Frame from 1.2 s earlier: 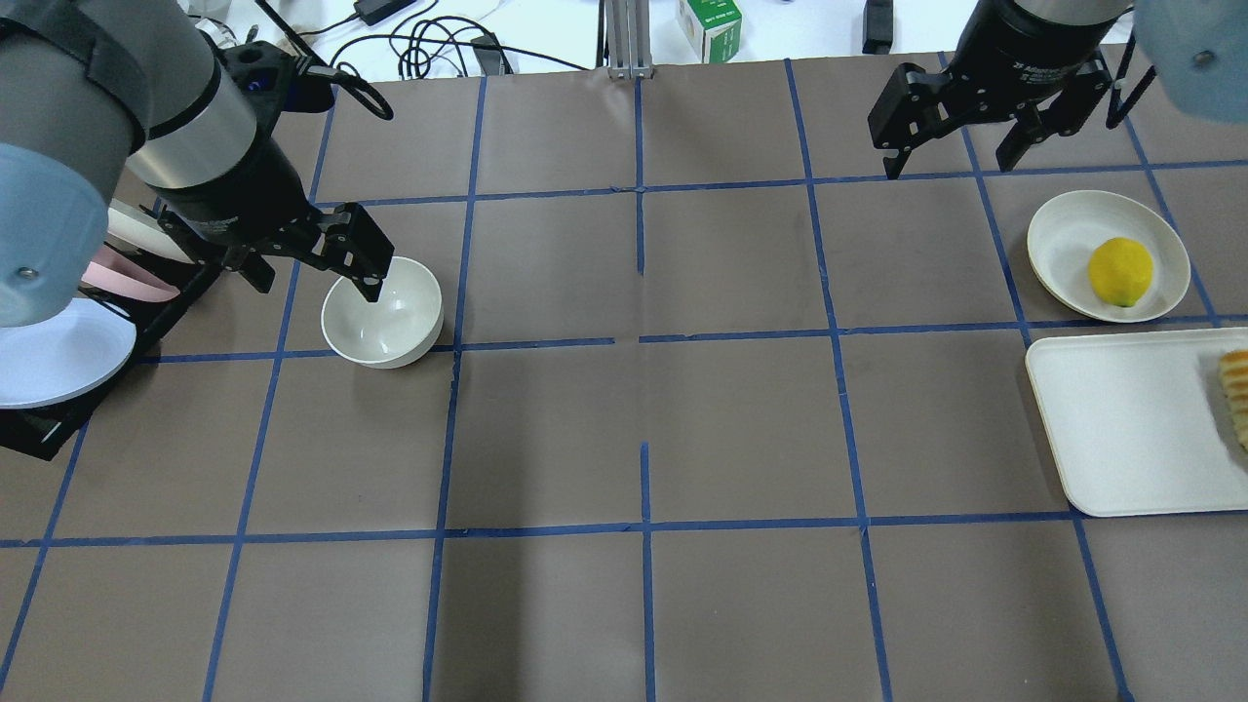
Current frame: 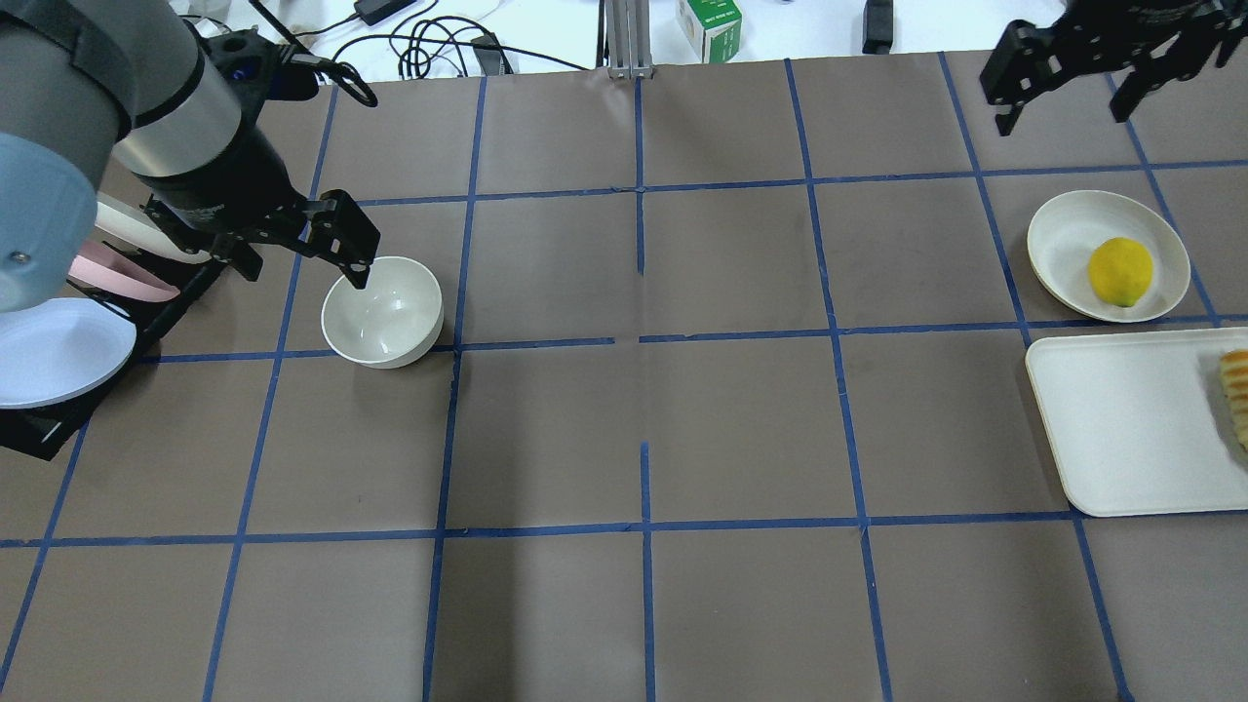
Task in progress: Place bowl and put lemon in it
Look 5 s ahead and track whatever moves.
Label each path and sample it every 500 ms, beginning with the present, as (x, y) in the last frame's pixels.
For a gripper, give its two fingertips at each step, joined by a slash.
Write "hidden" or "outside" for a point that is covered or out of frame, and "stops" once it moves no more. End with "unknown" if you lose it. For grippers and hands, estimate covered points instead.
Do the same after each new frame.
white bowl: (382, 312) (382, 312) (382, 312) (382, 312) (382, 312) (385, 309) (407, 294) (520, 285) (603, 296) (642, 315) (643, 318)
yellow lemon: (1119, 271) (1119, 271) (1119, 271) (1119, 271) (1130, 270) (1180, 245) (1233, 210) (1175, 196) (1055, 198) (922, 206) (871, 210)
robot's left gripper: (257, 272)/(355, 277) (197, 268)/(289, 263) (232, 258)/(307, 264) (281, 284)/(345, 293) (319, 308)/(372, 315) (351, 315)/(352, 315) (368, 295)/(368, 295) (488, 290)/(488, 290) (561, 311)/(561, 311) (594, 324)/(594, 324) (569, 312)/(607, 308)
robot's right gripper: (1022, 126)/(1127, 114) (1114, 157)/(1196, 141) (1085, 226)/(1151, 214) (1084, 270)/(1148, 260) (1099, 278)/(1140, 271) (1125, 254)/(1169, 247) (1209, 207)/outside (1169, 204)/(1229, 197) (950, 203)/(1013, 203) (876, 212)/(938, 214) (860, 206)/(921, 208)

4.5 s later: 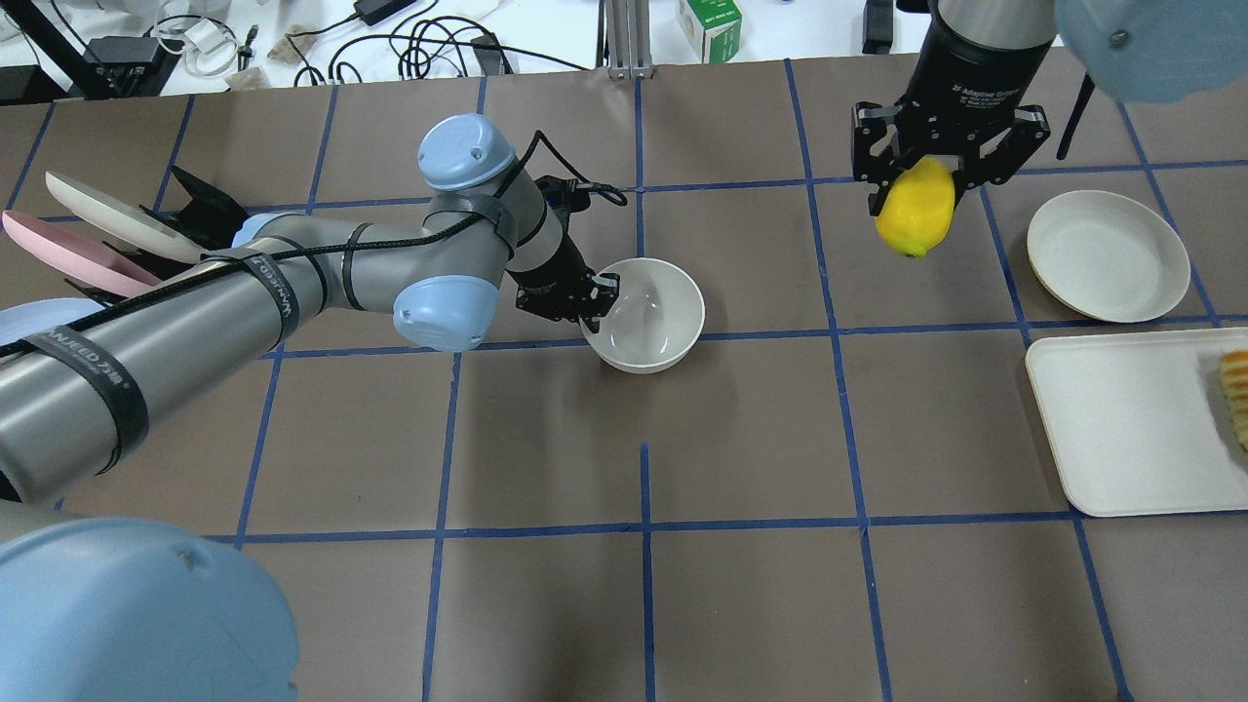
yellow lemon: (917, 207) (869, 210) (812, 218) (655, 282) (649, 320) stops
robot's left gripper: (594, 324)/(594, 324) (566, 310)/(607, 306) (458, 235)/(529, 227) (367, 213)/(446, 207) (345, 206)/(429, 199) (338, 205)/(424, 198) (328, 230)/(415, 224) (318, 251)/(408, 245) (313, 249)/(403, 243) (305, 245)/(396, 238) (277, 242)/(370, 233)
robot's right gripper: (875, 211)/(938, 214) (859, 206)/(920, 208) (754, 222)/(808, 223) (629, 280)/(675, 276) (625, 322)/(668, 316) (624, 330)/(667, 323) (620, 329)/(665, 322) (607, 302)/(678, 293) (670, 257)/(755, 251) (801, 236)/(909, 243) (822, 230)/(934, 239)

